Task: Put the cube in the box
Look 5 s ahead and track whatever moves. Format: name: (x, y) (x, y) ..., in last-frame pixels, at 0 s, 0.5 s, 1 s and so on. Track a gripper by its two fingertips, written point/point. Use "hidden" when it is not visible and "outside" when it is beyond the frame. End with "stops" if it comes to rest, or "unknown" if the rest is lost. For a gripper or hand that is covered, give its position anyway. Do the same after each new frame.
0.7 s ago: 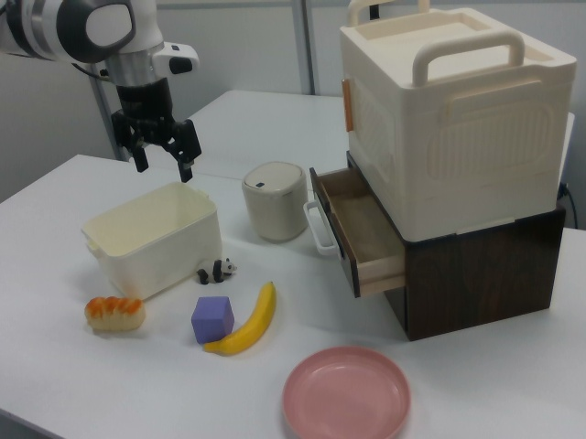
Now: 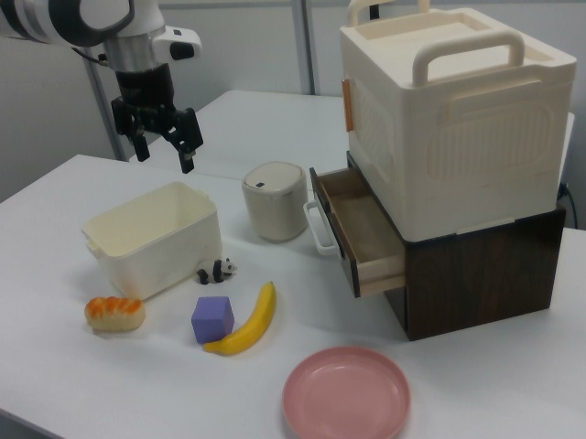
gripper: (187, 171)/(146, 161) (188, 185)/(147, 175) (200, 217)/(160, 207) (210, 265)/(169, 256) (235, 284)/(192, 272) (242, 295)/(198, 286) (234, 290)/(187, 293) (226, 291)/(180, 294) (227, 301)/(182, 303) (228, 308)/(183, 310) (229, 309)/(185, 311)

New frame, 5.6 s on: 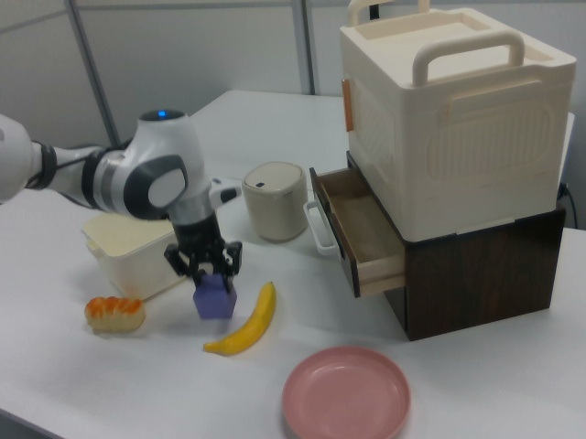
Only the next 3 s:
purple cube: (215, 296) (195, 280) (175, 264) (155, 248) stops
gripper: (229, 290)/(203, 291) (220, 209)/(196, 210) (173, 185)/(151, 185) (177, 185)/(138, 186) (191, 185)/(152, 184) (211, 182)/(174, 175) (211, 185)/(174, 175)

